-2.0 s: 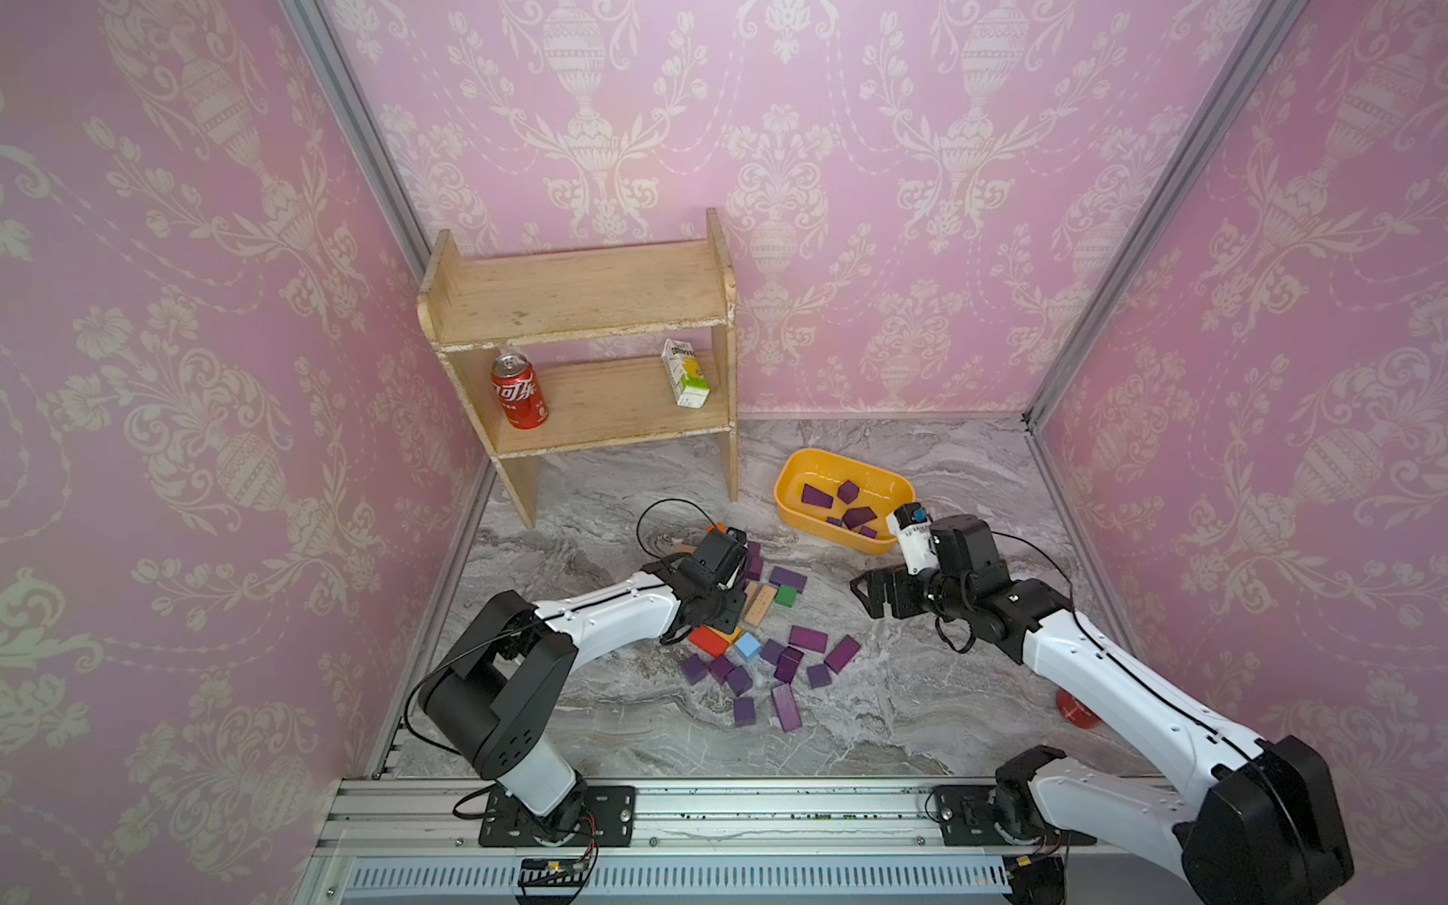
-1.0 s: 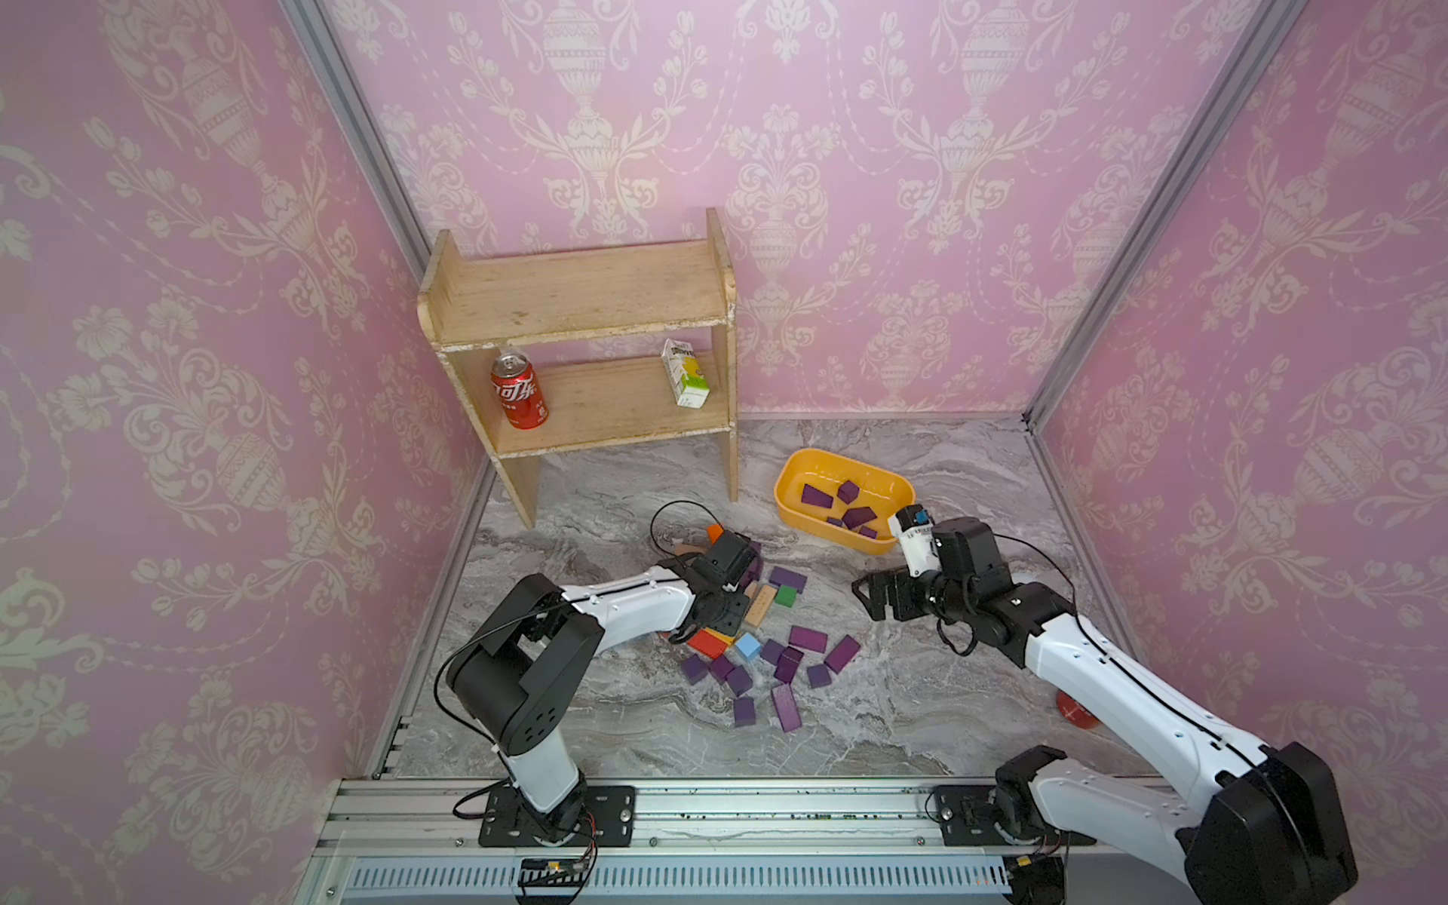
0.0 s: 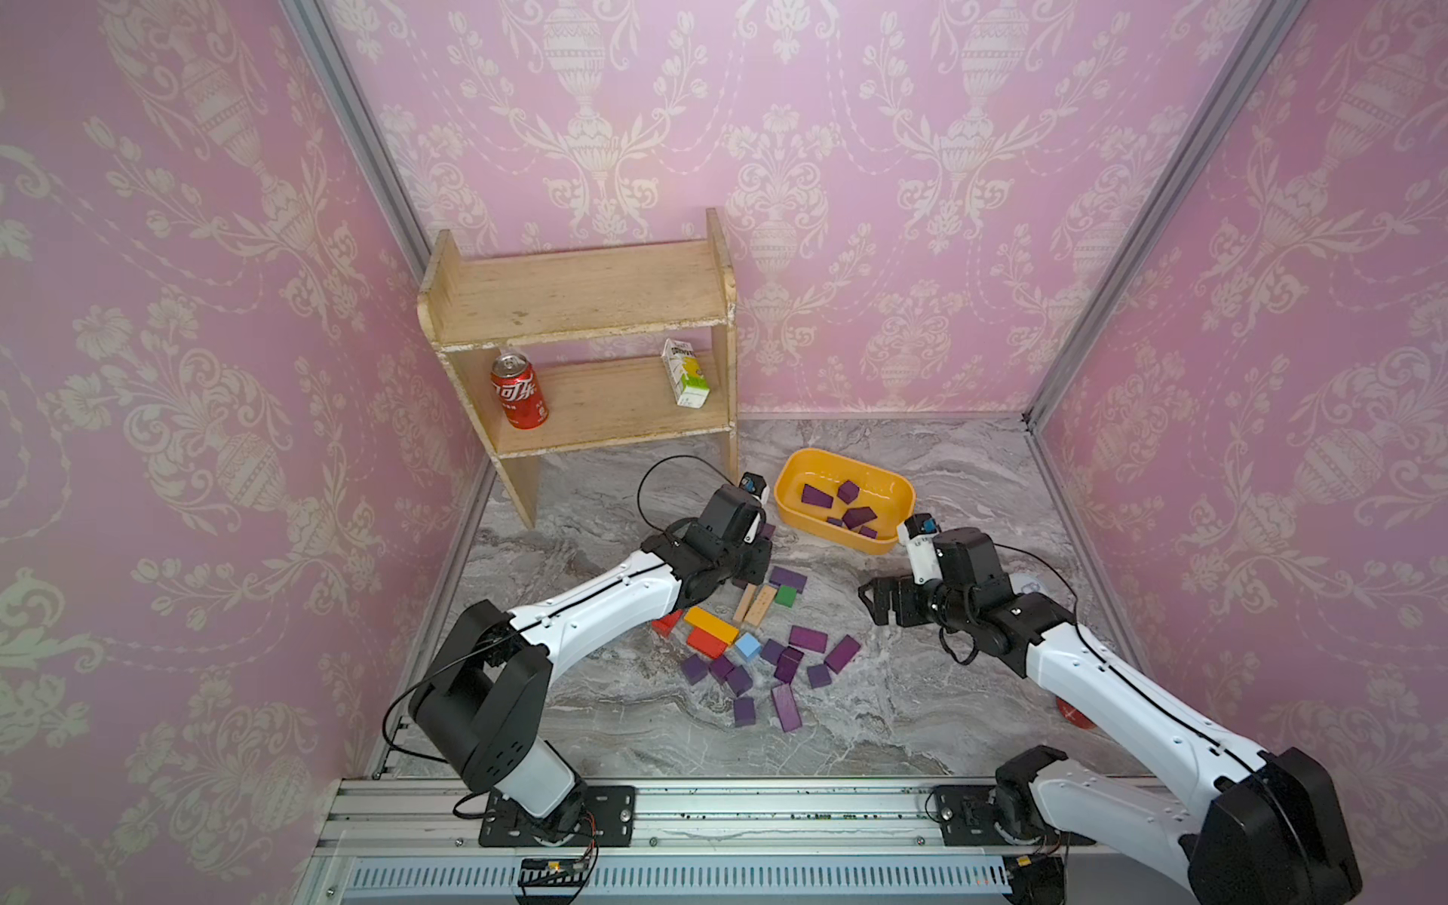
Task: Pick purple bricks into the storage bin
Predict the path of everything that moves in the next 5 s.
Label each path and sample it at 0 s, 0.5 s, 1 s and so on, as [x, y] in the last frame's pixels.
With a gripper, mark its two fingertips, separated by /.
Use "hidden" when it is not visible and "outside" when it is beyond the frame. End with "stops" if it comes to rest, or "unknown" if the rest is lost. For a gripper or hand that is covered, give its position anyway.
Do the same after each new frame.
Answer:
robot's left gripper: [749, 542]/[766, 548] [803, 494]/[820, 500] [805, 479]/[847, 495] [765, 497]/[816, 516] [701, 546]/[756, 563] [678, 566]/[734, 581] stops
robot's right gripper: [860, 590]/[911, 583] [864, 593]/[916, 586] [864, 595]/[916, 589] [854, 603]/[904, 600] [839, 622]/[879, 612] [836, 634]/[871, 626] [838, 648]/[872, 645] [829, 649]/[859, 648] [824, 646]/[848, 644] [829, 643]/[846, 641] [822, 583]/[839, 580]

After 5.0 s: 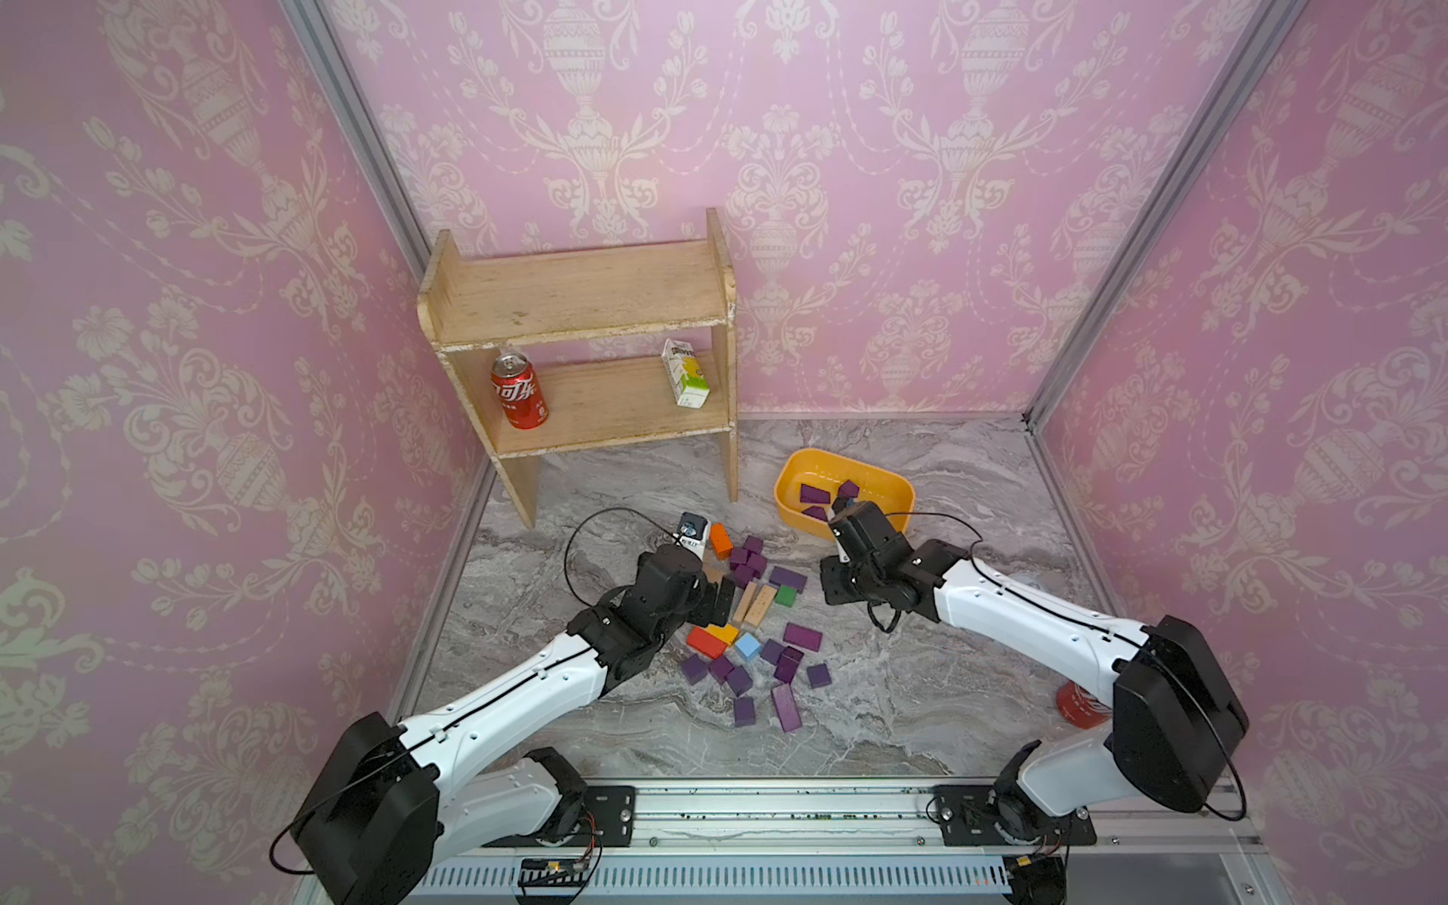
robot's right gripper: [823, 576]/[840, 574] [837, 499]/[853, 499] [837, 474]/[873, 477] [832, 509]/[873, 508] [832, 607]/[866, 597] [812, 600]/[840, 589] [798, 583]/[823, 573] [792, 585]/[816, 574] [786, 580]/[811, 568] [785, 573]/[803, 564] [790, 565]/[804, 558]

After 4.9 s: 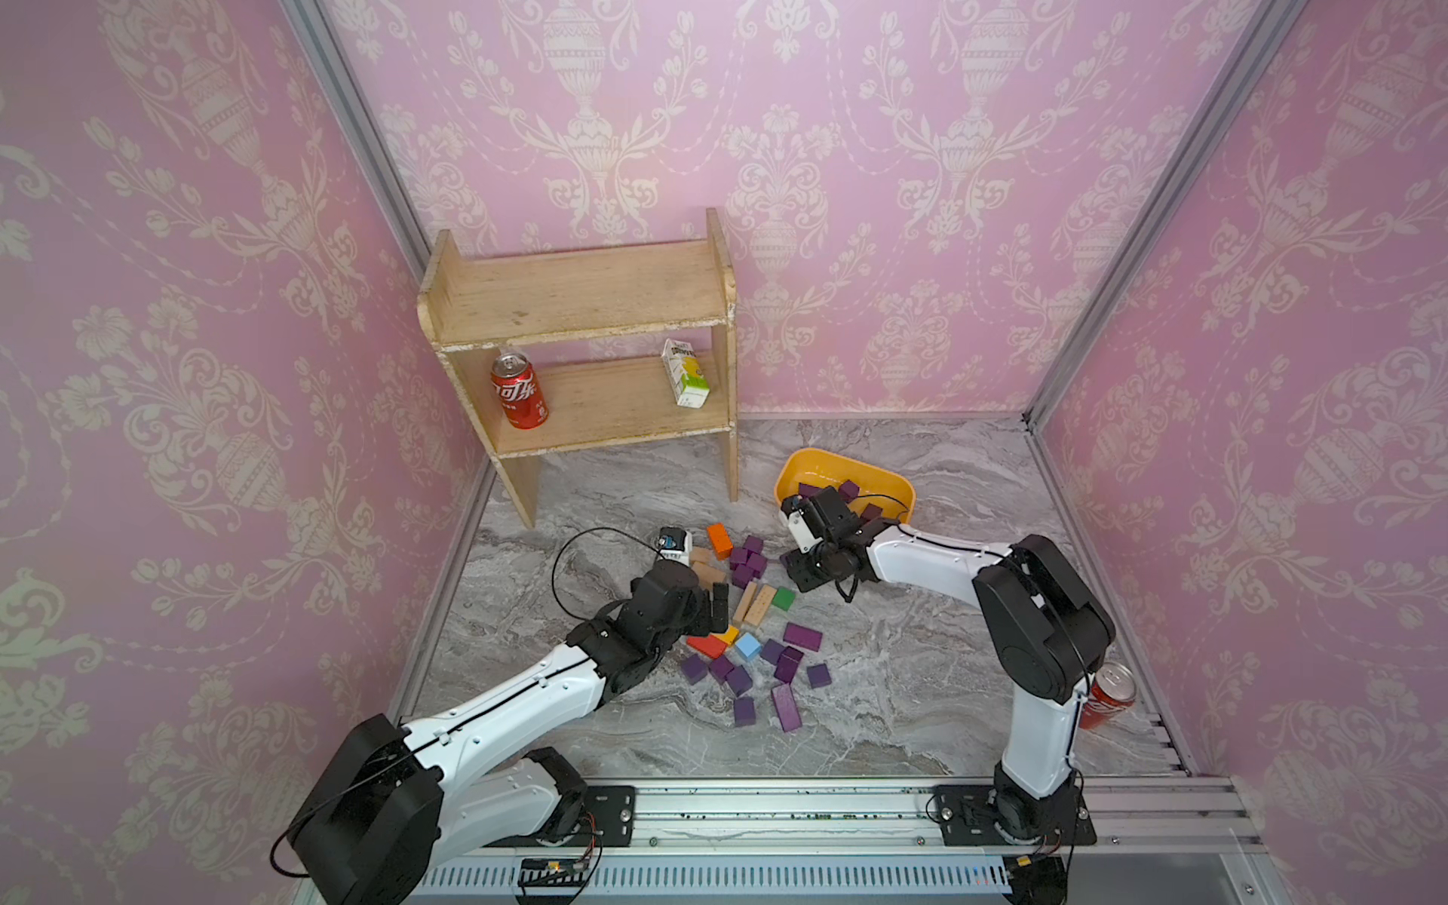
rectangular violet brick: [794, 566] [809, 532] [846, 503] stops
robot's left gripper: [670, 584]/[727, 588] [670, 584]/[727, 589] [672, 583]/[728, 588] [672, 583]/[728, 588] [686, 575]/[742, 581] [716, 563]/[767, 570] [726, 571]/[760, 577] [727, 572]/[760, 578] stops
robot's right gripper: [789, 572]/[804, 564] [799, 534]/[815, 528] [844, 496]/[860, 494] [850, 498]/[885, 499] [853, 505]/[890, 504] [852, 582]/[888, 576] [859, 588]/[895, 578] stops

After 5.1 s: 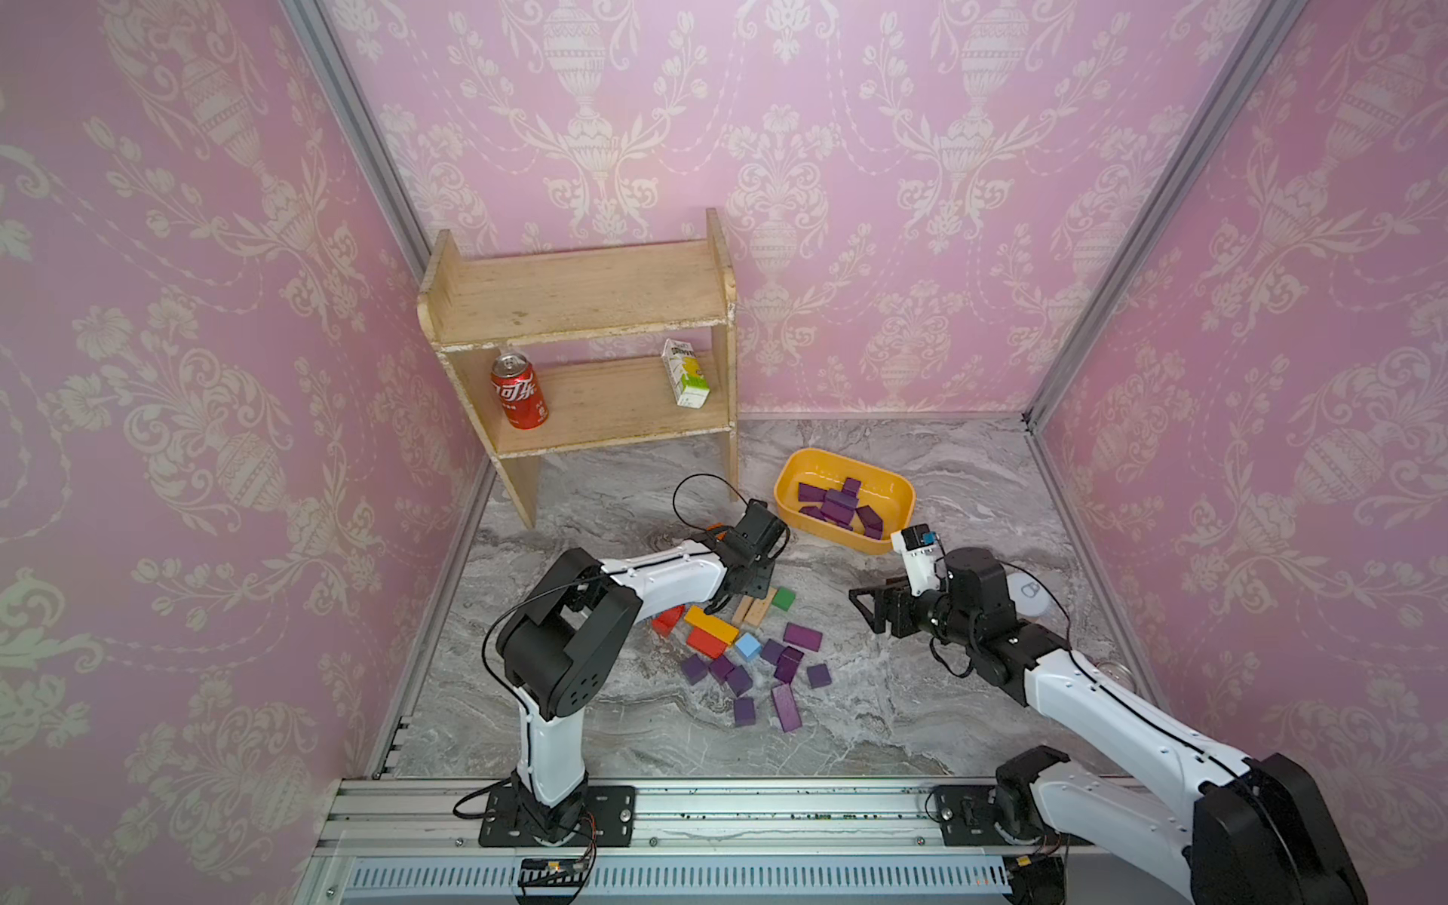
robot's left gripper: [737, 568]/[754, 573] [737, 568]/[754, 573] [737, 558]/[754, 562] [767, 520]/[785, 525] [810, 481]/[826, 486] [806, 465]/[851, 483] [760, 492]/[813, 511] [686, 559]/[742, 575] [654, 584]/[712, 598] stops
robot's right gripper: [850, 593]/[885, 582] [853, 594]/[890, 584] [854, 592]/[901, 583] [876, 591]/[929, 589] [877, 591]/[931, 589] [875, 596]/[928, 594] [874, 597]/[927, 595] [857, 598]/[906, 593] [799, 584]/[832, 572] [771, 574]/[794, 562] [756, 566]/[778, 553]

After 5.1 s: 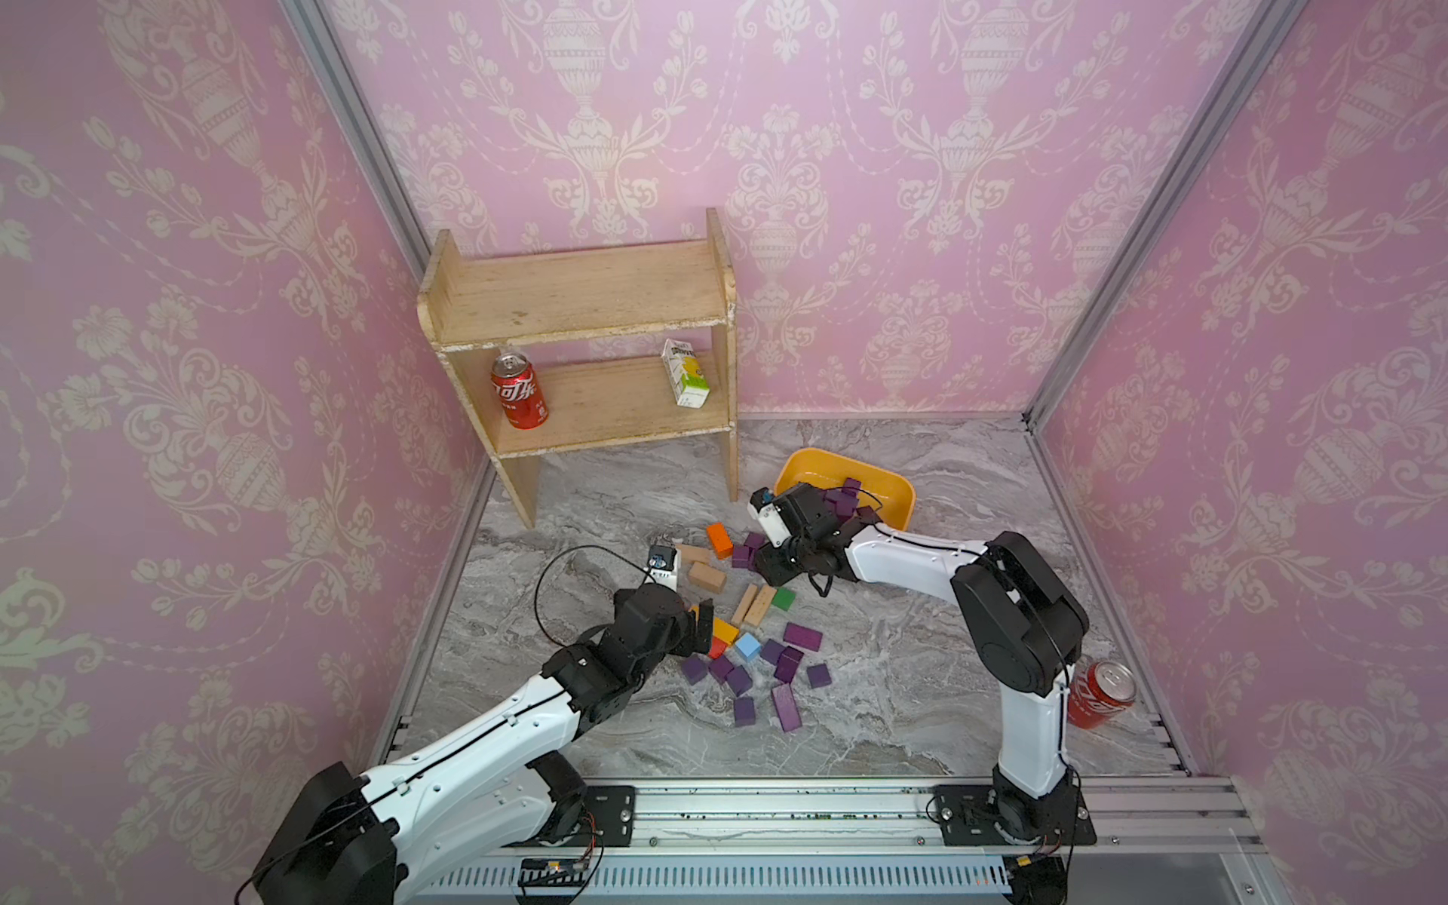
purple cube: [758, 561] hidden hidden hidden hidden hidden [801, 489] [801, 489] hidden hidden hidden
robot's right gripper: [754, 564]/[776, 551] [751, 563]/[771, 550] [754, 565]/[769, 555] [760, 561]/[773, 551] [773, 525]/[788, 516] [809, 481]/[825, 477] [813, 488]/[846, 482] [771, 536]/[796, 528] [754, 544]/[778, 538] [744, 530]/[767, 525] [749, 534]/[768, 530]

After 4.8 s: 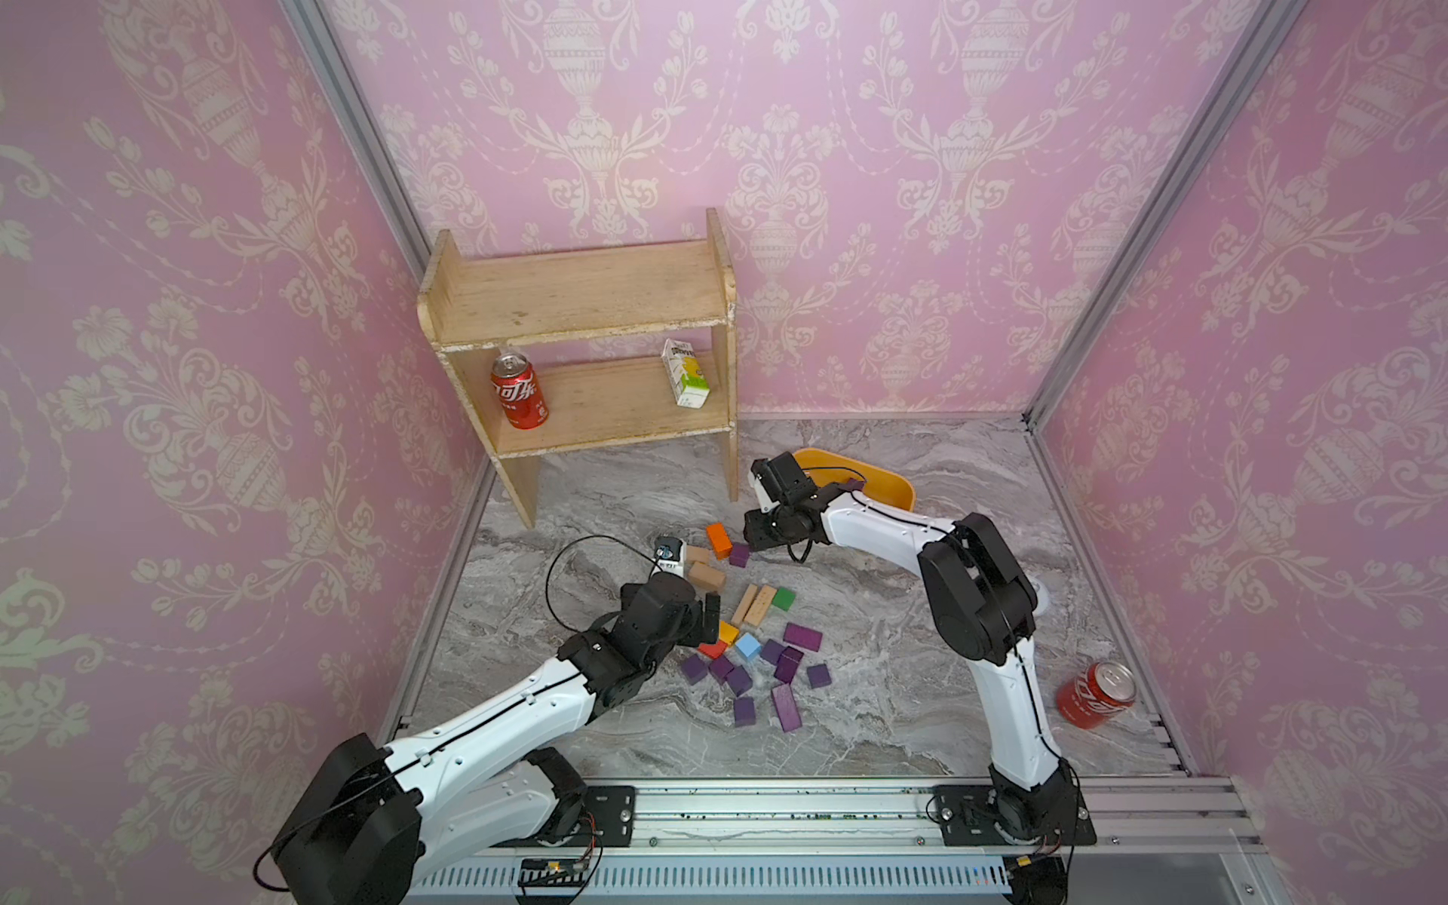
robot's left gripper: [657, 588]/[715, 596] [657, 588]/[715, 596] [657, 588]/[715, 596] [657, 588]/[715, 596] [656, 587]/[715, 595] [660, 578]/[719, 586] [681, 562]/[738, 571] [719, 548]/[773, 560] [742, 550]/[778, 559] [732, 555]/[761, 561] [727, 557]/[753, 562]
robot's right gripper: [745, 533]/[766, 529] [754, 532]/[771, 528] [755, 533]/[772, 529] [757, 536]/[772, 532] [795, 478]/[811, 477] [810, 481]/[854, 479] [845, 506]/[900, 502] [867, 561]/[920, 552] [872, 576]/[924, 564] stops

